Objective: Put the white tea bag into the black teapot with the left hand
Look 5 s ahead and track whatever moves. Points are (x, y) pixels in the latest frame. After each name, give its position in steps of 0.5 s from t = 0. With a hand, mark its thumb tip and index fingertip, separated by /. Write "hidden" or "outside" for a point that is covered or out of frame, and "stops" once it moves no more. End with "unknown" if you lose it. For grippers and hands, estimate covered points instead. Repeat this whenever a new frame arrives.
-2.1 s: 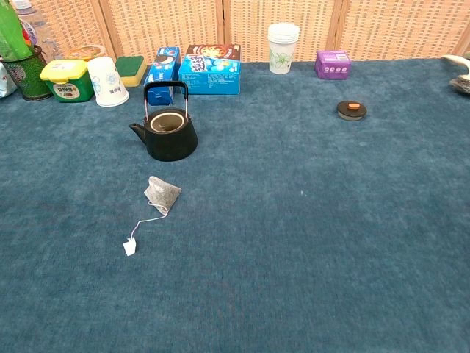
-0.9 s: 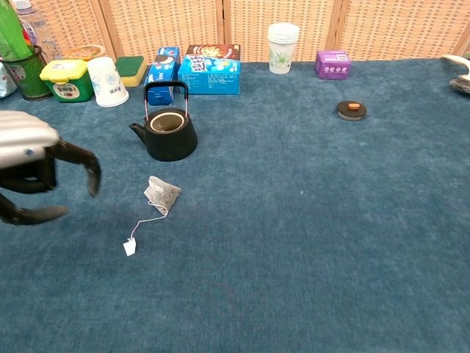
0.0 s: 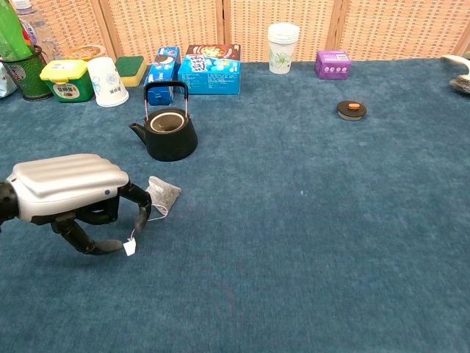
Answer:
white tea bag with string and tag: (161, 197) (161, 197) (161, 197) (161, 197) (161, 197) (161, 197) (161, 197) (160, 193) (150, 177) (144, 139) (157, 116)
left robot hand: (123, 245)/(137, 232) (125, 249)/(134, 240) (129, 251)/(138, 241) (129, 251)/(133, 244) (128, 251)/(131, 246) (128, 249)/(125, 247) (127, 230)/(124, 228) (126, 159)/(123, 155) (127, 83)/(122, 77) (123, 28)/(119, 23) (124, 7)/(119, 1)

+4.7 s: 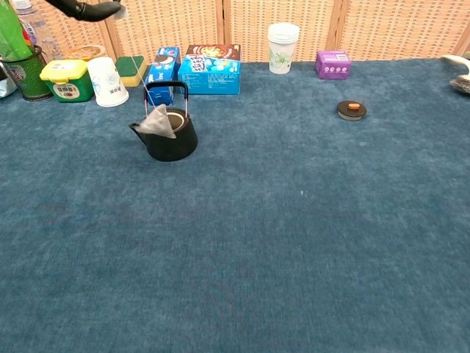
white tea bag with string and tag: (155, 121) (158, 112) (159, 117) (164, 121) (165, 121) (165, 123) (166, 125) stops
left robot hand: (121, 7)/(117, 1) (125, 7)/(121, 1) (132, 27)/(128, 23) (135, 50)/(132, 46) (119, 84)/(116, 81) (103, 141)/(98, 135) (91, 145)/(114, 117) (104, 133)/(131, 117) (120, 114)/(155, 109) (125, 116)/(161, 114) (132, 125)/(164, 127)

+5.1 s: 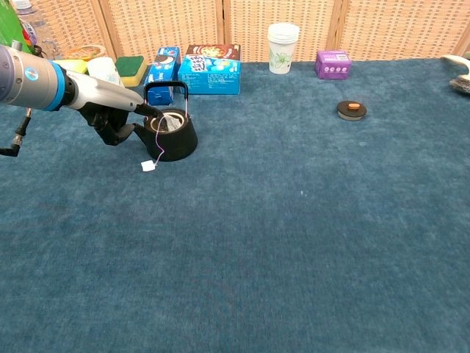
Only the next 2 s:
left robot hand: (134, 126)/(165, 130) (148, 133)/(178, 125) (135, 115)/(169, 107) (82, 83)/(122, 59) outside

